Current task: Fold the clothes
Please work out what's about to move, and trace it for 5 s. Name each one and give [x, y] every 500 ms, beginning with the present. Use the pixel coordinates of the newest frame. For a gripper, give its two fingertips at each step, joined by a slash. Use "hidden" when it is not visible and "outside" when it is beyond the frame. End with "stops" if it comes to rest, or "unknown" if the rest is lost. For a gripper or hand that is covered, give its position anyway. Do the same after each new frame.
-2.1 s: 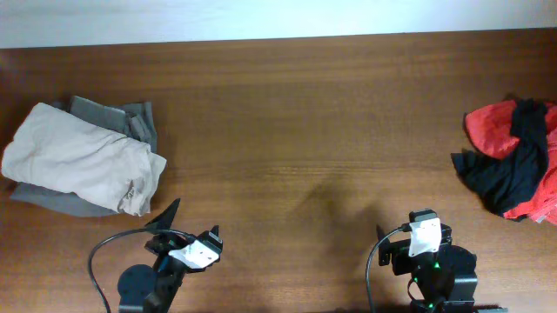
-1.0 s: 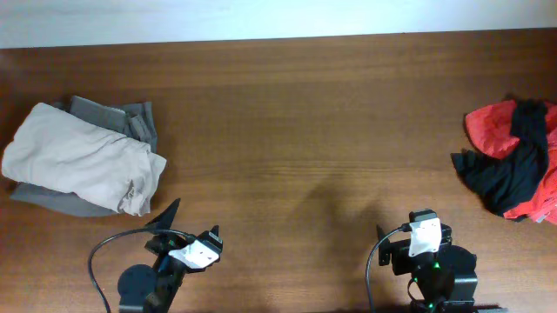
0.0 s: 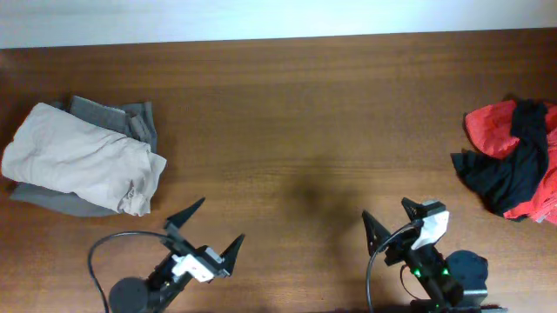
dark T-shirt: [511, 163] [511, 163] [511, 163] [511, 163] [511, 157] [499, 118] [406, 99] [335, 110] [332, 100] [320, 83] [317, 87]
robot's left gripper: [203, 198]/[241, 232] [200, 150]/[241, 185] [219, 114]/[252, 127] [210, 130]/[246, 137] [206, 131]/[242, 138] [206, 131]/[242, 138] [200, 137]/[238, 142] [198, 128]/[238, 137] [245, 134]/[277, 156] [277, 139]/[305, 169] [286, 147]/[290, 152]
robot's right gripper: [366, 213]/[403, 201] [384, 182]/[423, 183] [414, 146]/[454, 166] [511, 176]/[528, 207] [504, 190]/[504, 191] outside [428, 55]/[428, 55] [346, 62]/[346, 62] [361, 44]/[361, 44] [333, 36]/[333, 36] [327, 38]/[327, 38]

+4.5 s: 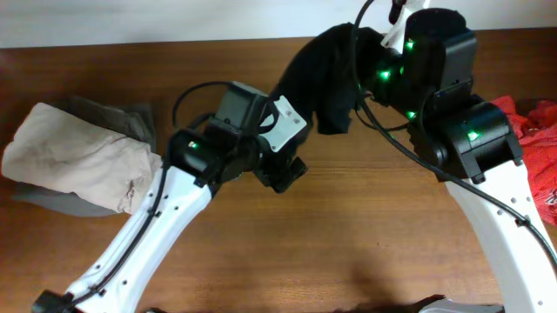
dark T-shirt: [320, 83] [317, 87] [313, 91] [317, 87] [307, 91] [308, 86] [308, 82] [312, 93] [315, 120] [306, 136] [303, 140]
robot's left gripper: [277, 139]/[305, 169] [286, 147]/[290, 152] [279, 137]/[304, 165] [286, 129]/[311, 158] [287, 130]/[310, 156] [284, 127]/[307, 151] [285, 128]/[296, 136] [271, 126]/[271, 126] [217, 105]/[217, 105] [204, 102]/[204, 102] [195, 95]/[195, 95]
robot's right gripper: [333, 36]/[333, 36] [327, 38]/[327, 38] [327, 34]/[327, 34] [311, 36]/[311, 37] [309, 36]/[309, 37] [309, 36]/[309, 37] [309, 33]/[309, 33] [319, 42]/[320, 42] [355, 75]/[358, 76] [362, 112]/[366, 112] [369, 120]/[369, 120]

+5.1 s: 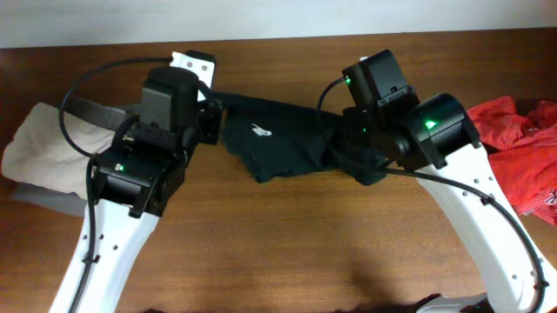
dark T-shirt: [300, 139] [285, 143] [262, 149] [234, 156] [210, 146] [186, 134] [207, 130] [221, 134] [230, 138] [229, 139] [224, 141]
robot's left gripper: [195, 94]/[195, 94] [185, 83]/[185, 83] [163, 85]/[163, 85] [161, 77]/[161, 77] [143, 39]/[143, 39] [120, 17]/[120, 17] [133, 2]/[133, 2] [156, 9]/[156, 9] [159, 15]/[159, 15] [152, 17]/[152, 17] [149, 18]/[149, 18]
robot's right gripper: [369, 120]/[369, 120] [357, 134]/[357, 133] [350, 178]/[350, 178] [287, 174]/[301, 164] [240, 197]/[255, 181] [206, 208]/[222, 191] [183, 218]/[198, 199] [180, 197]/[197, 181] [192, 186]/[212, 172] [193, 179]/[213, 169] [209, 174]/[210, 174]

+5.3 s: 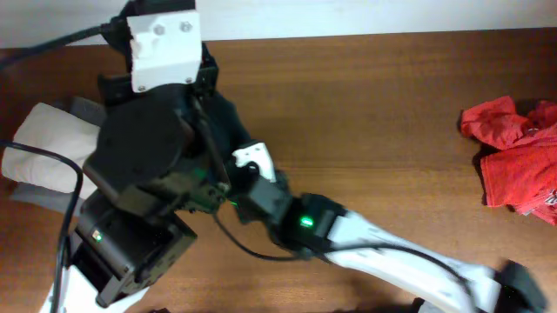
dark T-shirt: [222, 143] [269, 156] [309, 166] [308, 158] [299, 161] [290, 180] [294, 140] [304, 92] [300, 135] stops
robot's left gripper: [132, 13]/[132, 13] [113, 30]/[113, 30] [160, 87]/[160, 87] [164, 94]/[165, 94] [150, 116]/[150, 116] [129, 129]/[129, 129] [189, 31]/[189, 31] [179, 11]/[179, 11] [183, 88]/[199, 98] [209, 86]/[228, 97] [246, 110]/[256, 115]
robot's right gripper: [245, 181]/[245, 180] [372, 153]/[372, 153] [426, 142]/[426, 142] [453, 129]/[454, 129] [445, 138]/[446, 138] [446, 140]/[446, 140] [404, 72]/[404, 72] [430, 68]/[430, 68] [410, 132]/[423, 129] [394, 134]/[412, 131] [363, 137]/[367, 137]

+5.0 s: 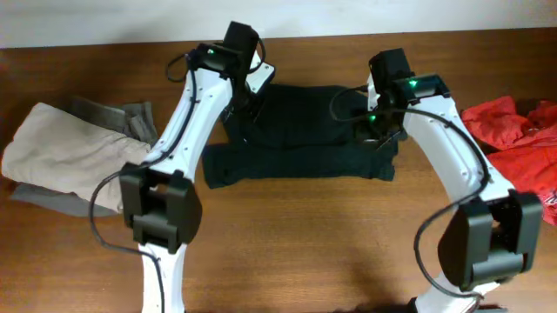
dark T-shirt: [300, 137] [300, 137] [303, 141] [306, 144] [308, 147] [309, 150] [311, 153] [311, 154] [303, 152] [284, 145] [268, 139]
robot's left gripper: [246, 112]/[255, 116] [248, 135]/[255, 138] [248, 134]/[255, 137] [244, 133]/[251, 135] [230, 129]/[238, 131] [232, 129]/[239, 132] [227, 130]/[238, 134] [231, 102]/[240, 105] [252, 120]/[252, 120] [240, 118]/[240, 118] [198, 115]/[204, 115]
robot's right gripper: [363, 136]/[367, 136] [340, 140]/[357, 140] [337, 148]/[348, 147] [342, 182]/[355, 180] [352, 181]/[363, 181] [367, 206]/[367, 206] [378, 237]/[379, 237] [371, 205]/[372, 205] [360, 195]/[360, 196] [359, 195]/[360, 196] [353, 176]/[353, 176]

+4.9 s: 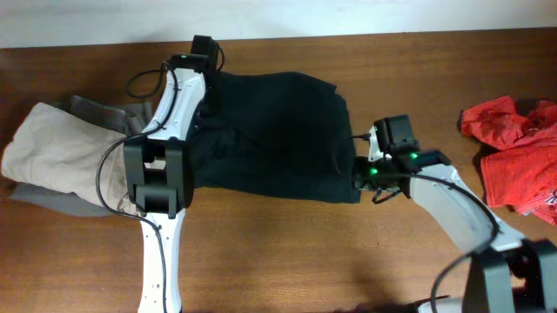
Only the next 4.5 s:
dark T-shirt: [268, 139] [268, 139] [298, 151] [311, 156] stops
robot's left gripper: [200, 113]/[203, 114] [205, 117]/[216, 119] [211, 102]/[229, 103] [254, 110]/[267, 113] [208, 108]/[230, 114] [247, 157]/[269, 167] [236, 173]/[251, 180] [213, 187]/[231, 191] [228, 204]/[228, 204] [233, 264]/[233, 264]
robot's right gripper: [357, 179]/[358, 179] [339, 174]/[339, 174] [385, 189]/[386, 189] [399, 195]/[399, 195] stops

